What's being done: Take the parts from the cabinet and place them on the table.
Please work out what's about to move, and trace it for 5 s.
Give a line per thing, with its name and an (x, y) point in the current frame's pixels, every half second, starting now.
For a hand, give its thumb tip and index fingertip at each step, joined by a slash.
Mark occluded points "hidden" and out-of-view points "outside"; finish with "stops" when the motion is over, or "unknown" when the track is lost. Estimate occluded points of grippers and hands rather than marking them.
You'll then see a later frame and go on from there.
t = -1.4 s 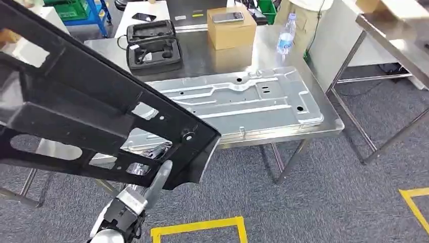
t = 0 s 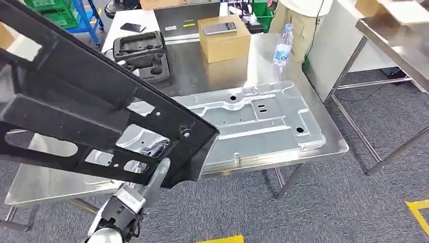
black plastic slotted panel: (80, 105) (98, 100) (153, 83) (208, 63) (214, 51) (249, 66) (290, 107) (273, 110) (220, 97) (198, 102) (191, 102)
left five-fingered robot hand: (166, 159)/(165, 143) (179, 159)/(178, 142) (209, 157)/(206, 142) (224, 140)/(216, 128) (210, 121)/(197, 109) (206, 109)/(196, 93) (203, 105)/(199, 88) (196, 104)/(192, 87) (162, 107)/(157, 93) (149, 102)/(142, 84) (167, 103)/(157, 88)

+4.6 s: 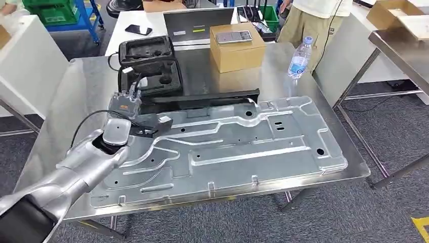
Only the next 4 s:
black plastic slotted panel: (193, 103) (190, 101) (195, 101) (195, 98) (194, 93) (193, 89) (194, 83) (195, 76) (196, 70)
left five-fingered robot hand: (147, 101)/(139, 82) (173, 104)/(163, 90) (197, 89)/(185, 89) (207, 110)/(206, 104) (213, 142)/(227, 123) (219, 174)/(248, 142) (223, 187)/(254, 155) (226, 196)/(256, 166) (229, 203)/(258, 175)

